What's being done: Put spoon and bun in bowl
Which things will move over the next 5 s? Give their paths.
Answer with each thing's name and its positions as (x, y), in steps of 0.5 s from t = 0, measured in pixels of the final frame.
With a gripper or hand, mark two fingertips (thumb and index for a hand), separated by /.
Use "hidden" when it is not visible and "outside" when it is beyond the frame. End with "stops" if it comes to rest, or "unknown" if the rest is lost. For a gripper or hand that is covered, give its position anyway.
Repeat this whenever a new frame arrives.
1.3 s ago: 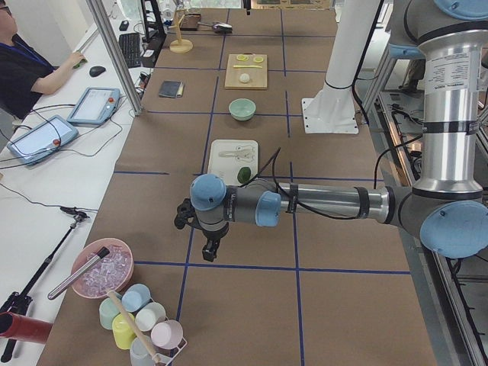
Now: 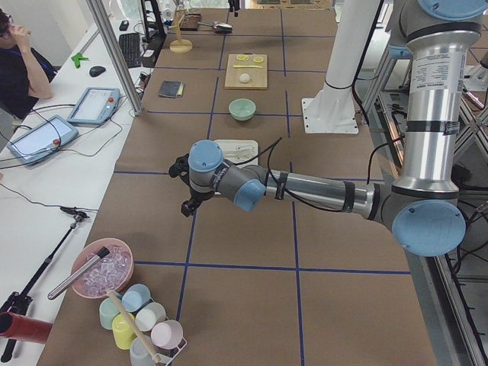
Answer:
white spoon: (236, 153) (236, 153) (236, 153) (236, 153) (236, 153) (236, 153) (235, 145) (233, 130) (231, 116) (233, 115) (235, 113)
left gripper: (185, 215)/(188, 212) (195, 195)/(198, 192) (206, 176)/(209, 173) (216, 158)/(218, 156) (221, 157)/(224, 154) (226, 156)/(228, 154) (227, 147)/(229, 145) (226, 133)/(228, 131) (225, 119)/(226, 117) stops
right gripper: (236, 17)/(236, 14) (231, 19)/(231, 16) (225, 21)/(226, 18) (221, 22)/(222, 20) (221, 22)/(222, 20) (221, 22)/(221, 20) (220, 22)/(221, 20) (220, 23)/(221, 20) (220, 23)/(221, 21) (220, 25)/(221, 23) (219, 28)/(221, 26)
hand on the right: (12, 32)/(11, 25) (10, 35)/(10, 27) (8, 38)/(9, 29) (7, 41)/(9, 30) (10, 40)/(12, 27) (10, 40)/(8, 27) (8, 41)/(5, 27) (5, 41)/(3, 28) (2, 41)/(0, 28) (2, 42)/(0, 31) (2, 43)/(0, 34)

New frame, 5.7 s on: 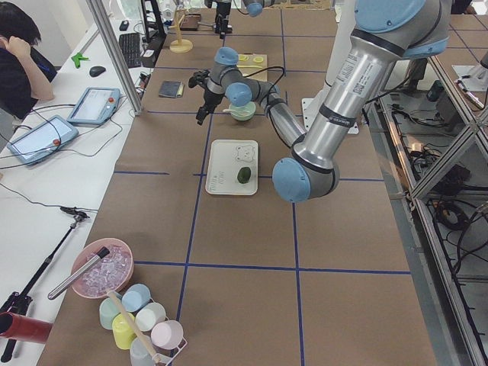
round white bun: hidden (245, 78) (245, 78) (245, 78) (245, 78) (245, 81) (245, 84) (245, 90) (245, 104) (245, 112) (245, 112)
left gripper: (198, 124)/(201, 122) (170, 188)/(175, 187) (159, 244)/(165, 242) (176, 271)/(183, 269) (178, 274)/(185, 272) (177, 273)/(185, 271) (177, 272)/(185, 269) (177, 271)/(185, 268) (177, 270)/(185, 268) (180, 270)/(187, 268) (186, 271)/(193, 268)
right gripper: (222, 39)/(224, 37) (228, 46)/(230, 44) (233, 53)/(236, 50) (241, 67)/(242, 64) (245, 77)/(246, 74) (246, 82)/(247, 79) (246, 85)/(247, 82) (245, 90)/(246, 87) (245, 103)/(246, 100) (240, 99)/(241, 96) (227, 69)/(229, 66)
hand on the right: (7, 46)/(4, 38) (12, 45)/(20, 35) (17, 40)/(18, 29) (21, 35)/(21, 26) (24, 33)/(25, 24) (22, 34)/(25, 26) (19, 37)/(23, 30) (16, 39)/(20, 33) (12, 42)/(10, 35) (11, 44)/(8, 36) (16, 44)/(17, 37)

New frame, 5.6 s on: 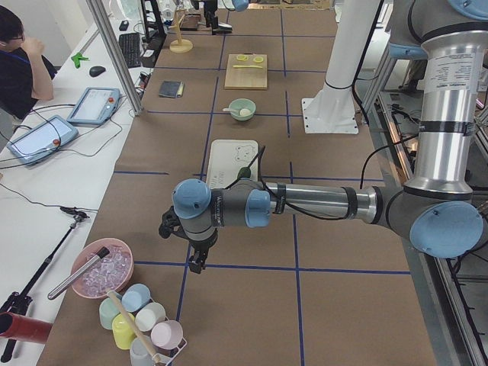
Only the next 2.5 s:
hand on the right: (21, 43)/(27, 38) (18, 40)/(22, 33) (14, 36)/(18, 28) (11, 33)/(14, 26) (8, 31)/(11, 23) (6, 29)/(8, 21)

